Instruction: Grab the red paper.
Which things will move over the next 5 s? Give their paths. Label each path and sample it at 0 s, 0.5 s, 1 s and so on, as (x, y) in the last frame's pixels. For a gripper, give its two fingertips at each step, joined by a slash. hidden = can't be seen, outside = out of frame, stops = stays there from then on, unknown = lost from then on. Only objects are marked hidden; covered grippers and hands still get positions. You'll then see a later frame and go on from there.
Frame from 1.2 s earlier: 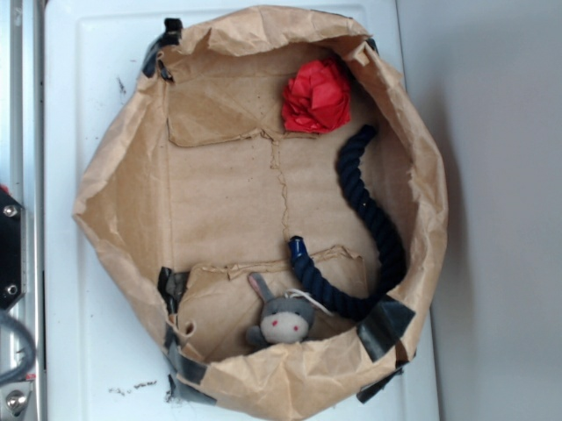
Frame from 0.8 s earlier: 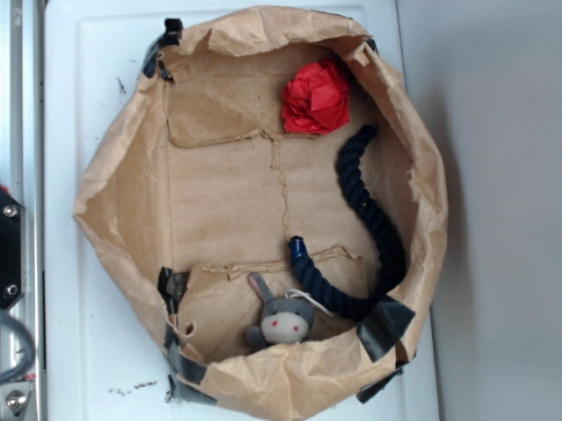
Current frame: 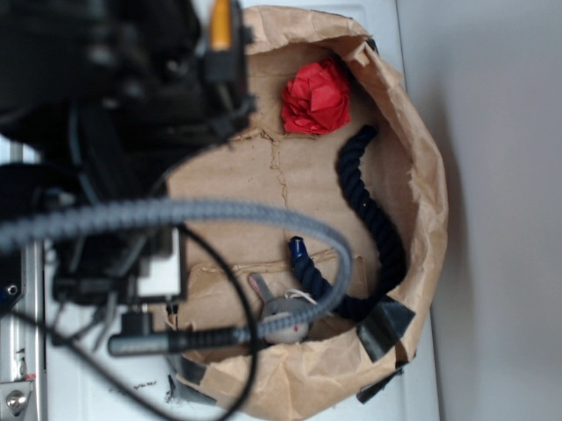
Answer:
red crumpled paper: (316, 97) (316, 97) (316, 97) hidden hidden (334, 96) (339, 93) (350, 89) hidden hidden (327, 89)
black robot gripper: (195, 75)/(167, 171) (260, 75)/(239, 155) (301, 75)/(286, 145) (317, 79)/(304, 148) (331, 80)/(317, 148) (327, 73)/(315, 140) (321, 69)/(308, 136) (344, 63)/(330, 127) (354, 64)/(341, 127) (322, 71)/(310, 135) (295, 73)/(283, 138)

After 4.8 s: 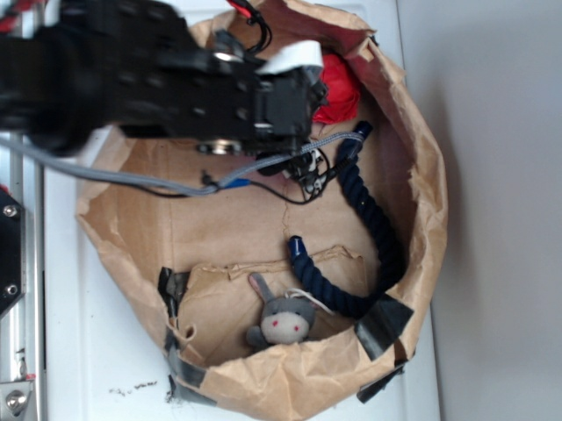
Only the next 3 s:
red crumpled paper: (327, 89) (326, 89) (326, 89) (335, 88) (341, 89) (344, 86) (271, 128)
black robot gripper: (292, 77)/(280, 142) (300, 66)/(288, 132) (308, 54)/(295, 121) (329, 54)/(317, 120) (338, 65)/(328, 116) (334, 66)/(325, 111) (258, 103)/(246, 149)

